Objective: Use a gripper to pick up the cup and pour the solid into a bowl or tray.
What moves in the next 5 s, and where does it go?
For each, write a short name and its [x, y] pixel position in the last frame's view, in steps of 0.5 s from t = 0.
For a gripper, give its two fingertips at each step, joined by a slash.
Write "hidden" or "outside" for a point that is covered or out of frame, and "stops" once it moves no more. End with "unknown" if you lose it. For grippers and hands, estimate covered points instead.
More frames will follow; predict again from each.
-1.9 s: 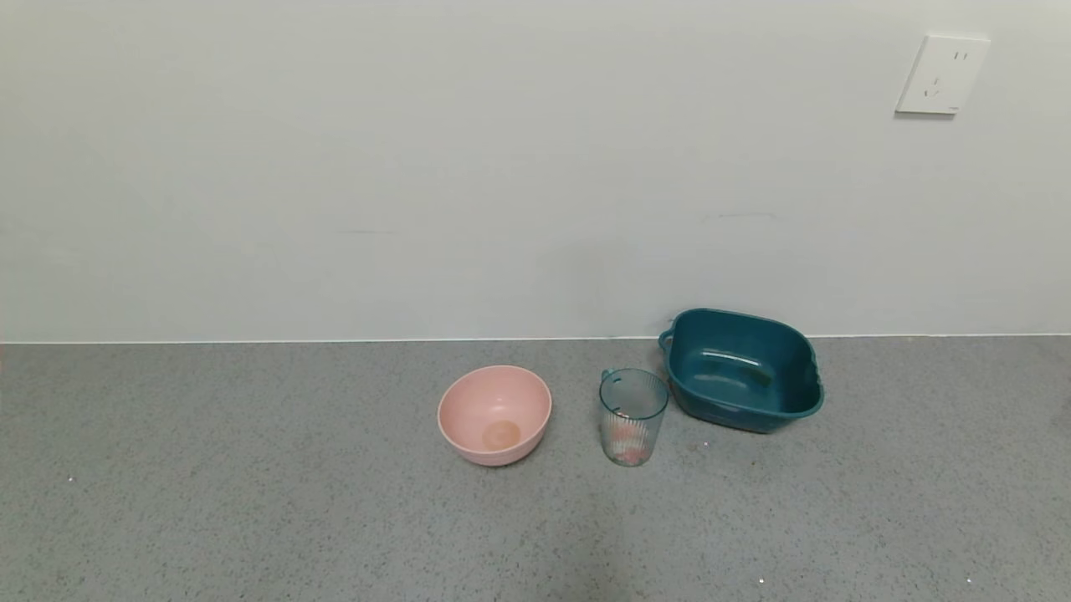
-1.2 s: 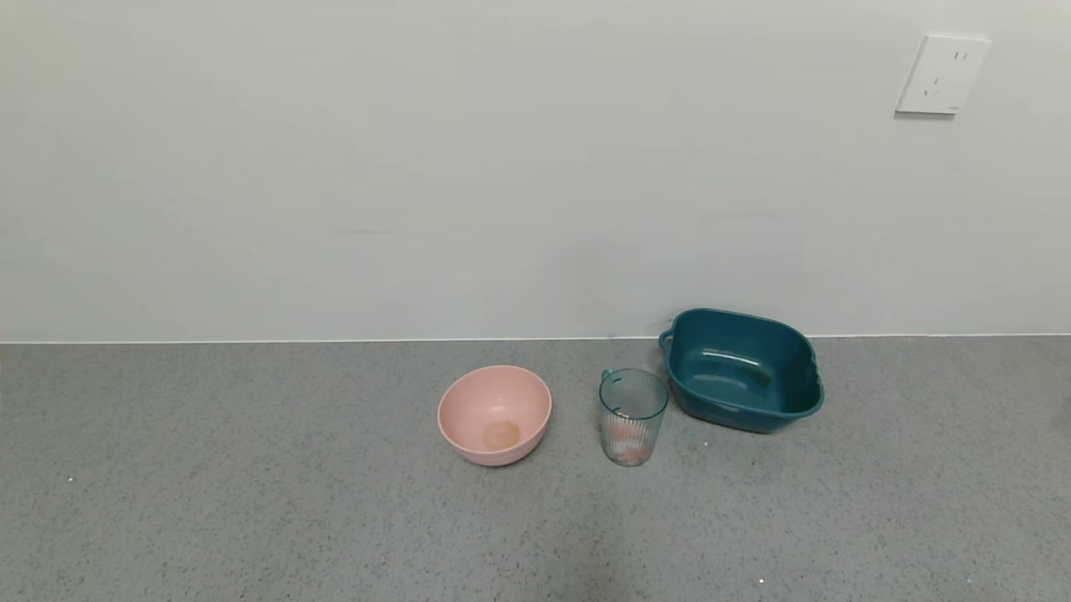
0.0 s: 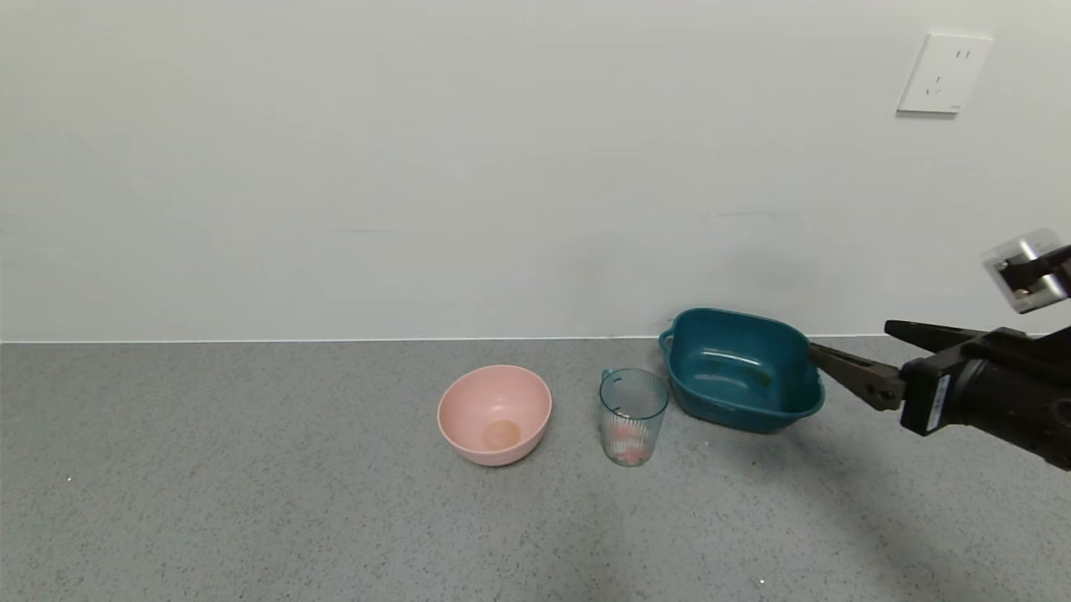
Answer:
translucent teal ribbed cup: [633, 416] [633, 416] [633, 416] [633, 416] [632, 416] [631, 415] [629, 413] [628, 411] [633, 396] [639, 380] [654, 356]
small pink and white pieces: [627, 443] [627, 443] [627, 443] [627, 443] [627, 443] [626, 441] [624, 440] [623, 437] [626, 422] [631, 406] [642, 383]
robot's right gripper: [813, 352]/[885, 328] [716, 395]/[778, 368] [670, 437]/[728, 405] [645, 459]/[701, 424] [625, 453]/[680, 420] [609, 435]/[662, 407] [602, 427]/[654, 401] [599, 423]/[650, 398] [605, 419]/[646, 399] [605, 414]/[647, 394] [620, 367]/[666, 347]

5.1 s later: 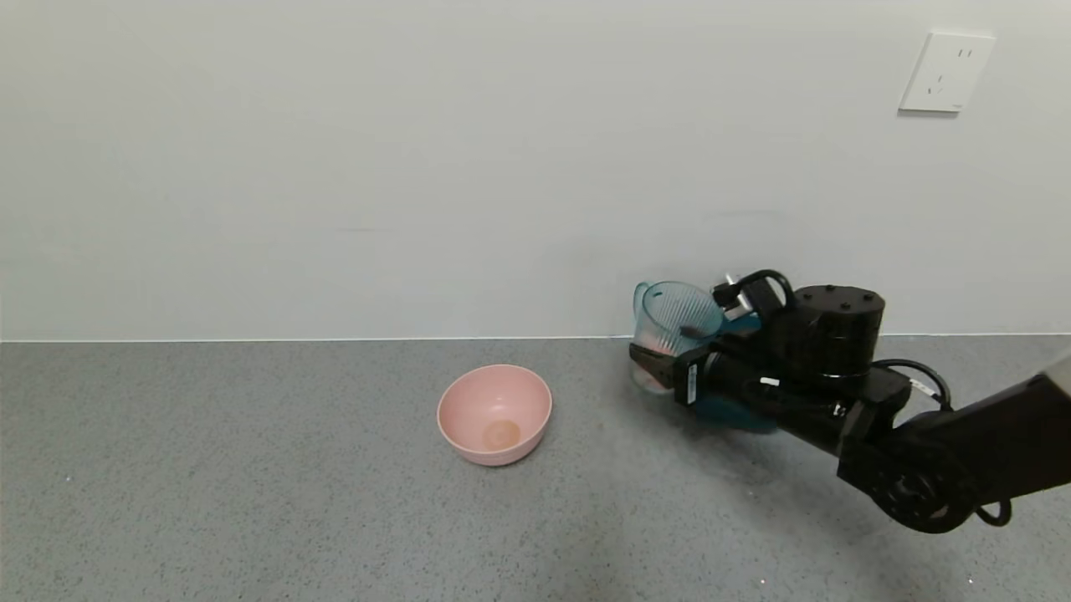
translucent teal ribbed cup: [673, 336] [779, 267] [817, 254] [840, 262] [855, 269] [860, 264] [828, 283] [824, 279] [820, 276] [815, 271] [808, 262]
small pink and white pieces: [656, 363] [758, 295] [807, 281] [841, 280] [864, 278] [878, 269] [838, 286] [826, 290] [815, 293] [795, 311] [762, 357]
robot's right gripper: [642, 345]/[688, 328] [741, 274]/[792, 262] [784, 275]/[838, 248] [824, 293]/[876, 254] [844, 299]/[894, 254] [844, 284]/[892, 238] [821, 296]/[857, 254] [809, 306]/[835, 262] [813, 295]/[828, 252] [807, 282]/[815, 242] [811, 268]/[812, 230]

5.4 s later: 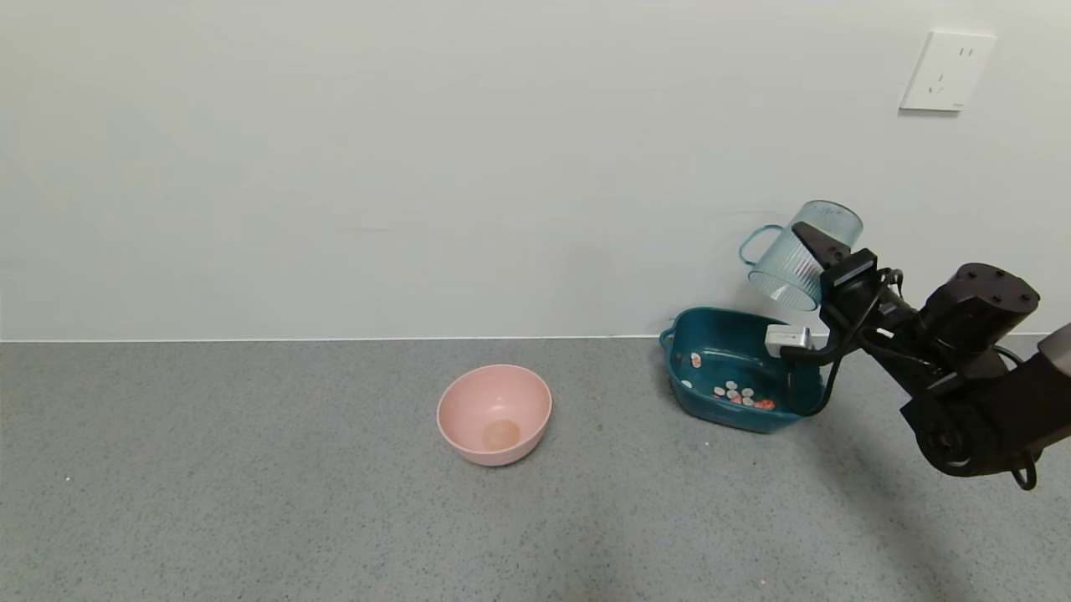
translucent teal ribbed cup: [803, 254] [817, 254] [858, 266] [838, 293] [812, 318] [741, 321] [691, 348] [675, 374] [661, 398] [655, 413] [651, 426]
robot's right gripper: [804, 263]/[799, 229] [812, 264]/[808, 228] [855, 281]/[876, 230] [871, 306]/[926, 258] [790, 344]/[854, 311] [710, 344]/[777, 317] [658, 370]/[721, 345] [648, 395]/[707, 372] [639, 411]/[696, 388] [635, 428]/[689, 405] [635, 440]/[687, 417]

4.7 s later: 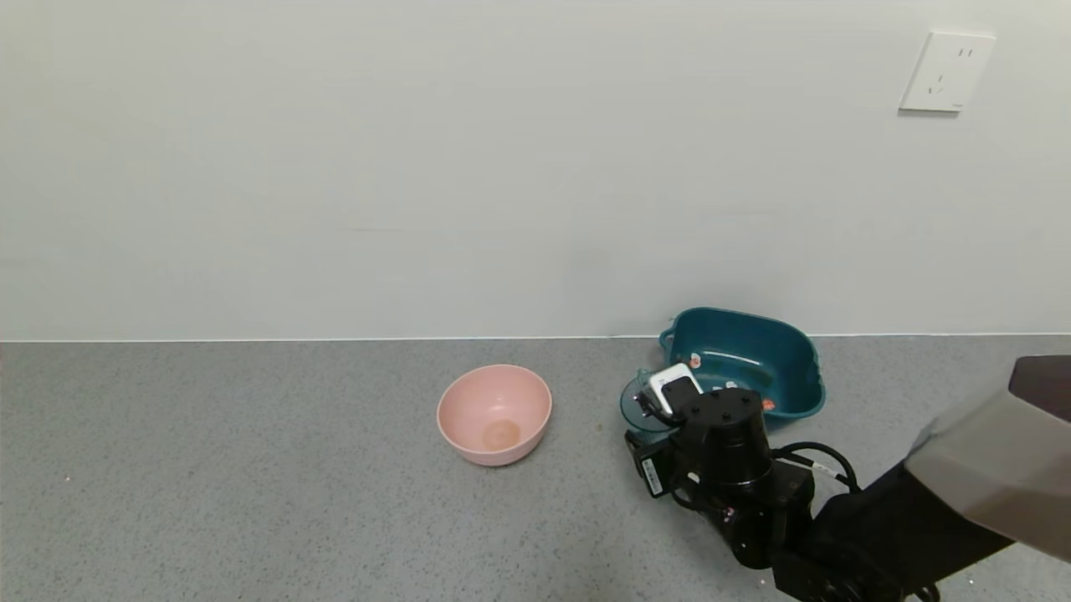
translucent teal ribbed cup: [653, 420] [649, 432] [651, 434] [658, 435] [667, 439] [673, 442] stops
robot's right gripper: [636, 433]/[689, 411] [635, 443]/[687, 420] [631, 446]/[691, 419] [628, 447]/[693, 417] [644, 453]/[710, 419] [668, 454]/[738, 416] [707, 434]/[785, 394] [784, 444]/[875, 397] [894, 474]/[1004, 423] [1049, 519]/outside outside

